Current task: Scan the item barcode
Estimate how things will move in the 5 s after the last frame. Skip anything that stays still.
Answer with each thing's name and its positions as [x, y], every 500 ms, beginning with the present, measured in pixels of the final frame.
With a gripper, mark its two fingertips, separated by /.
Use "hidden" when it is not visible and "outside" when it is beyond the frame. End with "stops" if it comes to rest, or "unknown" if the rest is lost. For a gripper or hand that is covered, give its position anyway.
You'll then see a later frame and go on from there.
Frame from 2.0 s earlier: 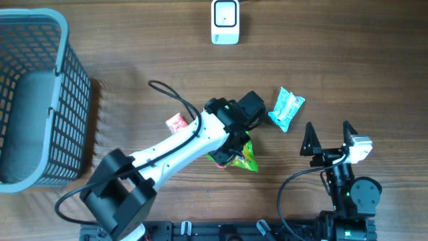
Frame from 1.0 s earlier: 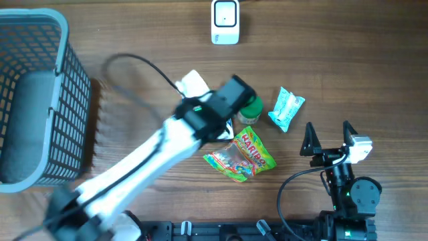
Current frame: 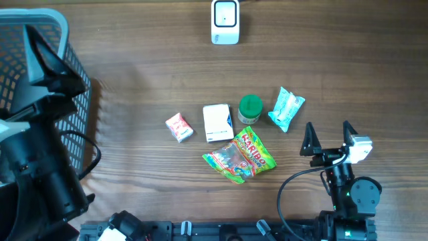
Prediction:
robot's left gripper: outside/[30, 31] outside outside outside outside outside [29, 156]/[89, 149] [87, 122]/[126, 118] [99, 129]/[133, 123] [101, 132]/[135, 125] [102, 132]/[135, 125]
robot's right gripper: [309, 123]/[343, 122] [309, 123]/[343, 122] [309, 123]/[343, 122] [309, 123]/[343, 122] [309, 123]/[343, 122] [309, 123]/[343, 122] [309, 123]/[343, 122] [309, 123]/[343, 122] [309, 123]/[343, 122] [309, 123]/[343, 122] [303, 131]/[332, 127]

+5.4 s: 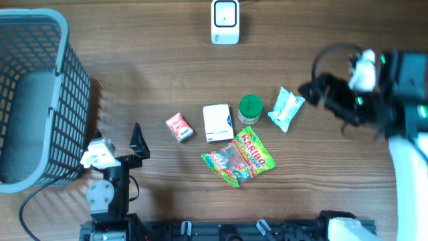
small jar with green lid: [250, 109] [250, 109] [250, 110] [249, 112] [246, 119] [244, 126] [242, 119] [239, 98] hidden hidden hidden
robot's right gripper: [299, 87]/[326, 102] [243, 96]/[274, 104] [233, 96]/[264, 102] [236, 112]/[264, 116] [237, 113]/[257, 116] [231, 132]/[253, 135] [224, 132]/[245, 136] [219, 78]/[241, 76] [211, 21]/[233, 15] [217, 3]/outside [218, 15]/[238, 10]

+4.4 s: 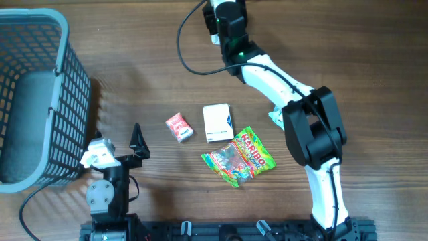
small jar with green lid: hidden hidden hidden [412, 79] [406, 93] stops
light blue packet: [286, 109] [286, 109] [286, 109] [286, 109] [286, 109] [286, 110] [286, 111] [285, 113] [275, 110] [257, 101] [248, 96]
robot's right gripper: [212, 1]/outside [215, 13]/[235, 9] [332, 10]/[359, 11] [401, 80]/[419, 94] [403, 72]/[427, 96] [297, 61]/[328, 78] [265, 102]/[293, 109] [277, 113]/[294, 116] [287, 117]/[289, 117] [259, 100]/[262, 101] [254, 101]/[255, 103]

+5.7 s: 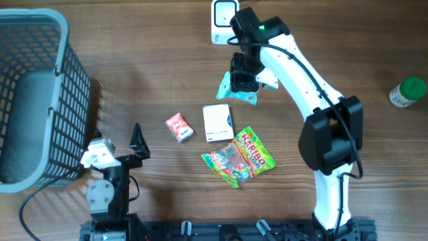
light blue packet: [237, 90] [229, 58] [222, 27] [220, 17] [223, 18] [227, 13] hidden hidden hidden hidden hidden
robot's right gripper: [234, 87]/[234, 90] [203, 66]/[205, 68] [208, 20]/[209, 20] [216, 28]/[217, 29] [221, 22]/[221, 24] [234, 13]/[234, 14] outside [414, 2]/[417, 5] [427, 75]/outside outside outside

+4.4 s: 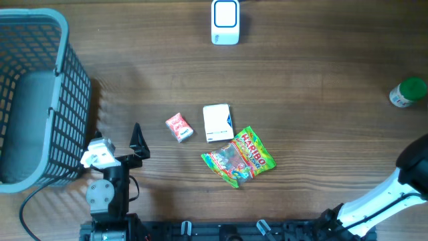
green Haribo candy bag: [239, 157] [239, 157] [239, 157] [238, 159] [236, 161] [221, 134] [202, 123] [185, 127] [187, 104] [181, 110] [216, 58]
robot's right gripper: outside outside [269, 68]/[298, 84] [223, 142]/[252, 159] [234, 163]/[235, 164] [219, 133]/[221, 134] [186, 127]/[186, 126] [186, 125]/[185, 124] [188, 103]/[188, 103] [177, 119]/[177, 118] [209, 59]/[209, 59]

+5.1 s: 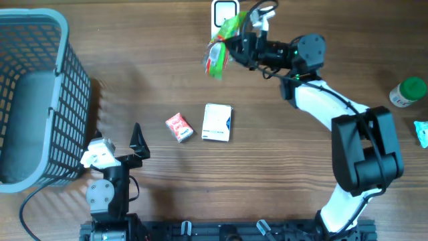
green Haribo candy bag: [225, 44] [260, 49] [244, 21] [246, 19] [301, 49] [392, 53] [406, 65] stops
robot's right gripper: [219, 45]/[219, 46] [260, 50]/[261, 51] [241, 2]/[243, 2] [241, 11]/[242, 11] [304, 49]/[305, 50] [403, 40]/[406, 42] [392, 25]/[412, 51] [239, 78]/[269, 87] [195, 111]/[227, 109] [196, 117]/[227, 115] [203, 121]/[232, 119]

